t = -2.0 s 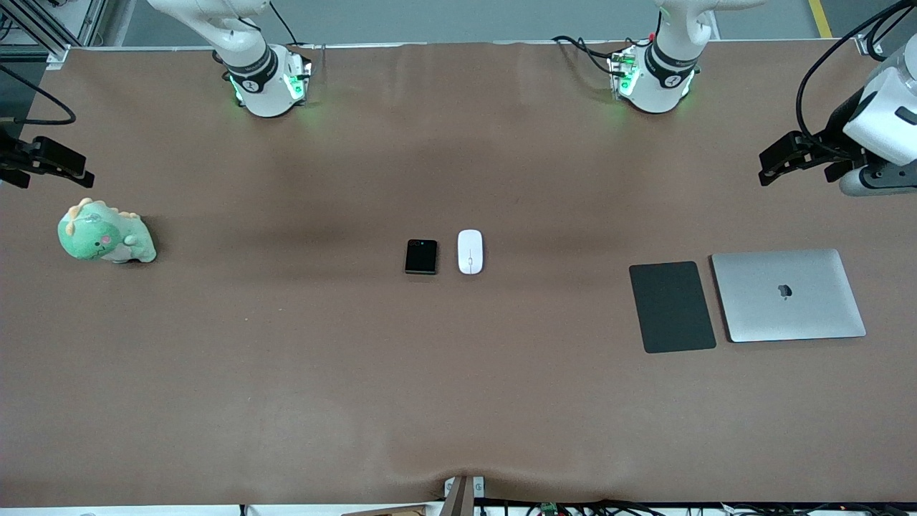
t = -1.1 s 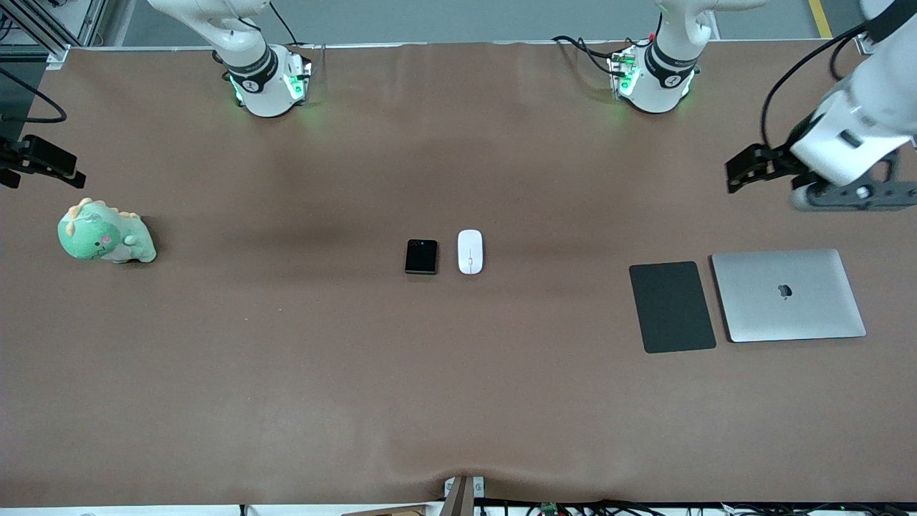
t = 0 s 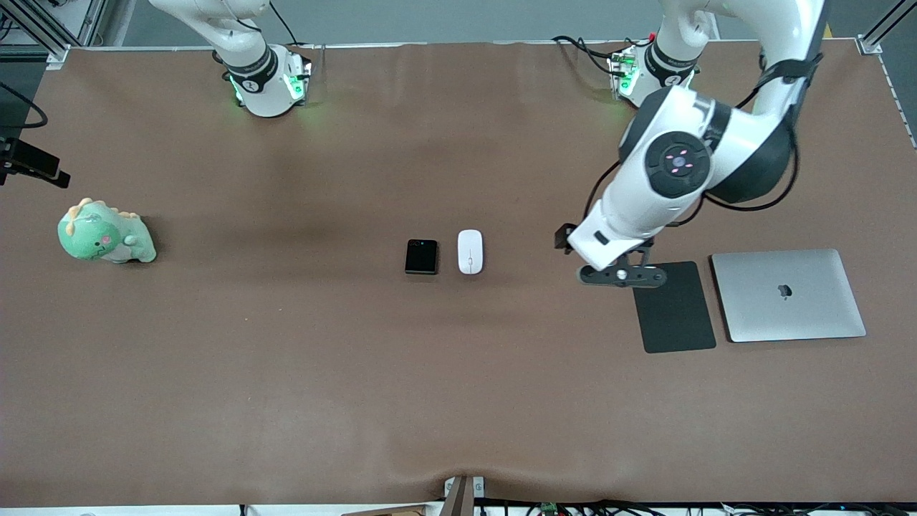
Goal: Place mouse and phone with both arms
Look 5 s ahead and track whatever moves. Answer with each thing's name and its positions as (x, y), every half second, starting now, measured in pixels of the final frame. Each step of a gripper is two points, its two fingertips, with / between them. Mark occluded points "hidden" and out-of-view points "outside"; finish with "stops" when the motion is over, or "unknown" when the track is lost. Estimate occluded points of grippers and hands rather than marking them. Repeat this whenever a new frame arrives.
white computer mouse: (470, 251) (470, 251) (470, 251) hidden hidden hidden hidden hidden hidden (619, 302) (653, 305)
robot's left gripper: (570, 250)/(618, 252) (514, 256)/(558, 257) (474, 255)/(514, 255) (456, 252)/(494, 250) (450, 254)/(486, 252) (453, 254)/(486, 251) (458, 254)/(481, 252) (460, 259)/(483, 256) (503, 280)/(528, 278) (586, 306)/(613, 306) (645, 311)/(671, 311)
robot's right gripper: (8, 180)/(67, 183) (41, 198)/(95, 200) (70, 203)/(121, 203) (80, 214)/(131, 212) (116, 216)/(163, 211) (176, 216)/(223, 211) (224, 216)/(267, 211) (283, 217)/(326, 214) (325, 221)/(366, 220) (364, 234)/(403, 235) (393, 244)/(430, 246)

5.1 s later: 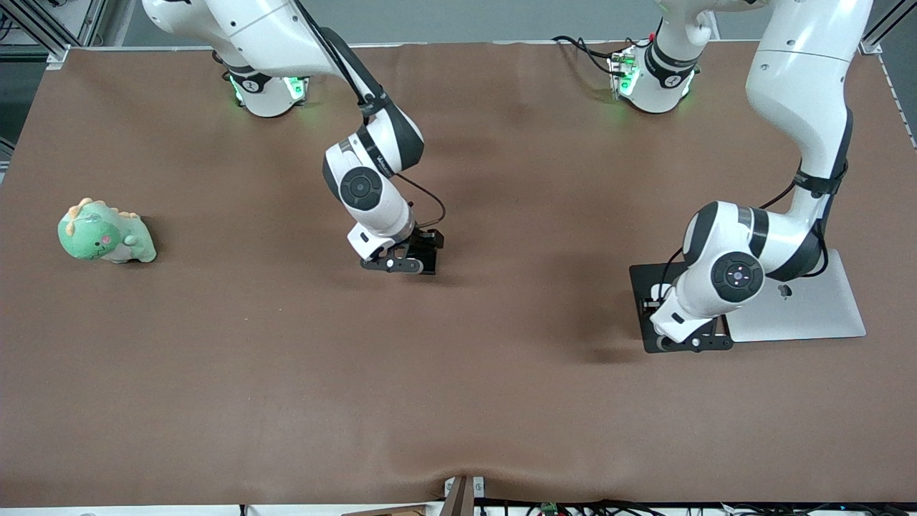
small black phone: (421, 257) (421, 257) (421, 257) (420, 257) (398, 266) (357, 280) (297, 285) (248, 272) (216, 254) (214, 247) (218, 247)
robot's left gripper: (651, 312)/(678, 311) (667, 312)/(692, 311) (662, 313)/(687, 312) (660, 313)/(684, 312) (656, 317)/(695, 316) (713, 313)/(762, 308) (765, 246)/(824, 236) (761, 199)/(825, 193) (765, 187)/(828, 181) stops
robot's right gripper: (398, 246)/(434, 247) (402, 252)/(437, 254) (404, 254)/(439, 256) (408, 255)/(437, 257) (389, 256)/(419, 260) (339, 280)/(368, 287) (281, 282)/(309, 286) (226, 270)/(254, 269) (194, 250)/(221, 248) (202, 246)/(229, 244) (200, 246)/(233, 244)

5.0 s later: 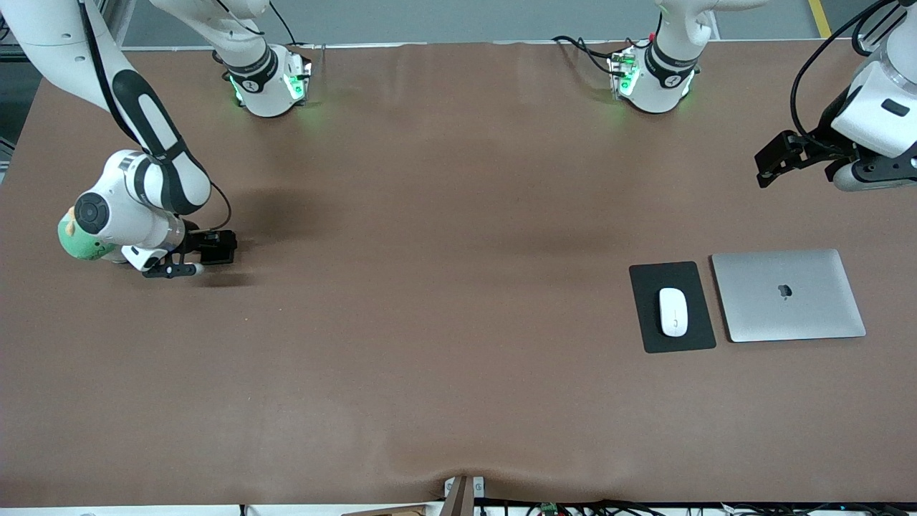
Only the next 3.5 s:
robot's right gripper: (200, 247)/(233, 244) (177, 278)/(213, 275) (133, 294)/(172, 290) (97, 281)/(139, 287) (72, 247)/(119, 252) (56, 192)/(109, 194) (73, 168)/(128, 167) (53, 175)/(110, 177)

